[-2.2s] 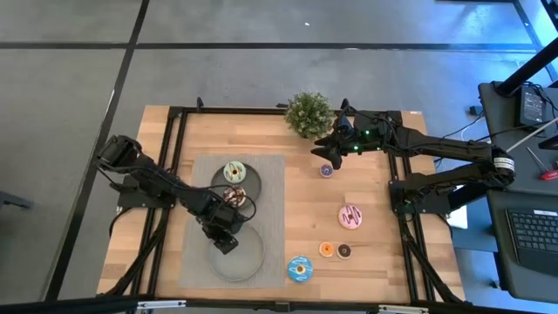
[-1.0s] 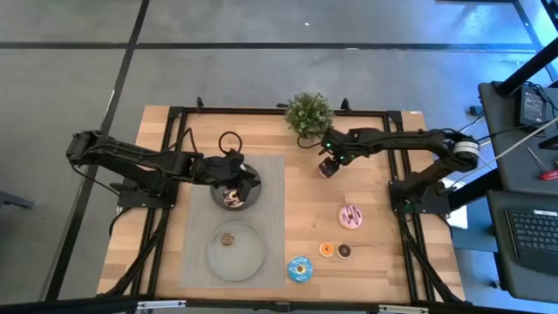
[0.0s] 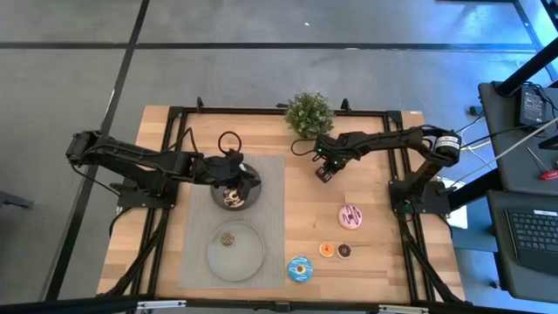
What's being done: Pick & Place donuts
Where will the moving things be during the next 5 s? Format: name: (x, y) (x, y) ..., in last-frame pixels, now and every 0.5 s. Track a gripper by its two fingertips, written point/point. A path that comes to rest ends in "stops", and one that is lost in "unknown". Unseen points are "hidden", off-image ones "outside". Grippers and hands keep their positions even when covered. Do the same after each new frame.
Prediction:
small purple donut: hidden hidden (281, 148) (273, 151) (267, 166) (263, 184) (258, 202) (248, 241) hidden hidden hidden
robot's left gripper: (256, 178)/(260, 182) (263, 173)/(267, 177) (263, 156)/(267, 157) (268, 150)/(271, 153) (268, 151)/(271, 153) (270, 155)/(271, 156) (257, 201)/(258, 202) (248, 247)/(249, 248) (241, 262)/(243, 262) (241, 260)/(243, 262) (237, 258)/(242, 261)
robot's right gripper: (329, 169)/(330, 168) (310, 162)/(311, 161) (282, 146)/(282, 146) (271, 150)/(271, 149) (271, 152)/(271, 151) (273, 154)/(274, 148) (301, 147)/(306, 133) stops

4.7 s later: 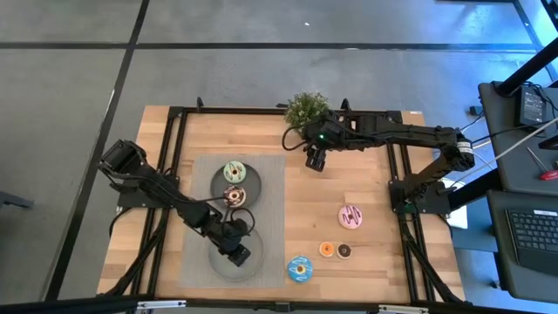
large pink striped donut: (350, 216) (350, 216) (350, 216) (350, 216) (350, 216) (350, 216) (350, 216) (350, 216) (329, 197) (308, 177) (294, 166)
robot's left gripper: (240, 258)/(243, 261) (236, 257)/(241, 261) (228, 247)/(233, 251) (252, 210)/(256, 214) (266, 195)/(269, 198) (266, 195)/(269, 199) (266, 197)/(268, 201) (266, 197)/(269, 201) (268, 193)/(270, 197) (279, 174)/(281, 177) (281, 166)/(283, 170)
robot's right gripper: (305, 148)/(310, 135) (305, 148)/(310, 135) (305, 148)/(310, 135) (316, 169)/(319, 156) (335, 188)/(343, 179) (346, 204)/(355, 197) (351, 216)/(360, 208) (353, 215)/(359, 210) (338, 204)/(339, 204) (307, 165)/(308, 164) (295, 165)/(296, 164)

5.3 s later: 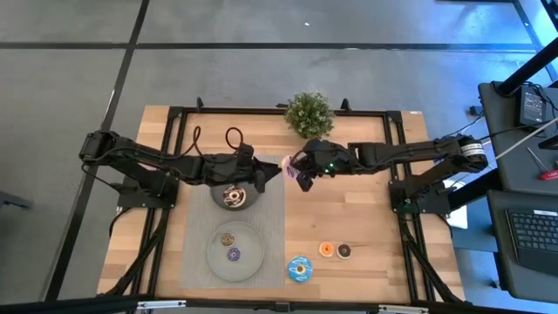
large pink striped donut: (291, 167) (289, 168) (288, 167) (285, 166) (282, 165) (279, 164) (265, 170) (250, 182) stops
robot's left gripper: (279, 166)/(282, 169) (277, 164)/(280, 167) (275, 159)/(281, 165) (274, 162)/(281, 168) (275, 163)/(278, 165) (276, 163)/(277, 164) (256, 165)/(257, 165) (249, 181)/(249, 181) stops
robot's right gripper: (294, 165)/(294, 165) (293, 166)/(293, 166) (291, 164)/(292, 163) (286, 162)/(286, 161) (285, 163)/(286, 163) (284, 165)/(286, 162) (292, 155)/(296, 147) stops

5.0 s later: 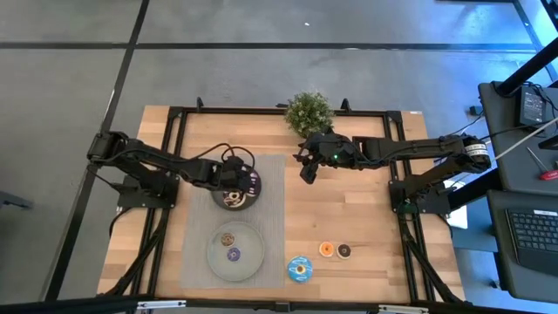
robot's left gripper: (248, 182)/(252, 183) (243, 182)/(251, 184) (232, 180)/(240, 182) (237, 176)/(243, 178) (260, 182)/(263, 187) (258, 199)/(260, 205) (258, 199)/(260, 205) (258, 198)/(260, 204) (258, 194)/(261, 200) (258, 187)/(262, 190) (262, 189)/(266, 191)
robot's right gripper: (294, 155)/(298, 146) (294, 155)/(299, 147) (300, 158)/(305, 150) (304, 180)/(307, 172) (313, 204)/(318, 196) (337, 239)/(344, 233) (346, 252)/(354, 246) (346, 250)/(351, 246) (347, 246)/(347, 246) (306, 215)/(306, 215) (282, 192)/(282, 191)

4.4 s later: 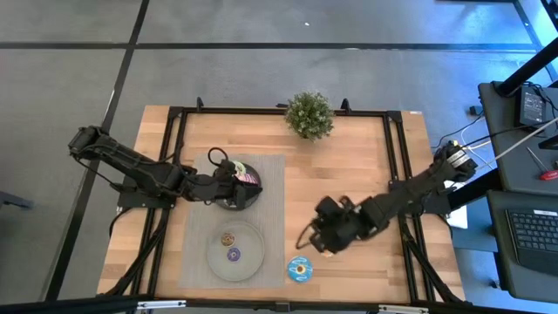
small dark chocolate donut: hidden hidden (269, 191) (268, 191) (266, 191) (265, 200) (255, 225) hidden hidden hidden hidden
robot's left gripper: (258, 187)/(262, 190) (261, 189)/(265, 191) (265, 188)/(268, 191) (265, 188)/(268, 191) (266, 189)/(267, 190) (266, 191)/(267, 191) (250, 225)/(250, 225) (245, 243)/(245, 244) stops
robot's right gripper: (317, 223)/(317, 223) (282, 191)/(282, 191) (273, 192)/(273, 192) (269, 190)/(269, 190) (269, 190)/(269, 190) (270, 195)/(274, 186) (292, 195)/(299, 184) stops

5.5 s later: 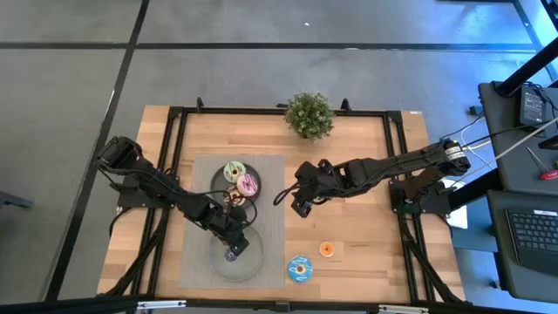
robot's left gripper: (240, 239)/(243, 243) (243, 233)/(246, 238) (238, 220)/(243, 225) (248, 213)/(252, 218) (248, 213)/(252, 217) (248, 214)/(252, 218) (248, 213)/(252, 217) (248, 213)/(252, 217) (249, 211)/(253, 215) (256, 204)/(260, 207) (262, 197)/(266, 198)
robot's right gripper: (293, 194)/(301, 183) (293, 194)/(301, 183) (293, 194)/(301, 183) (316, 219)/(324, 208) (326, 245)/(335, 237) (328, 246)/(337, 238) (326, 248)/(335, 240) (329, 247)/(336, 242) (330, 245)/(332, 244) (323, 239)/(323, 239) (287, 208)/(287, 208)

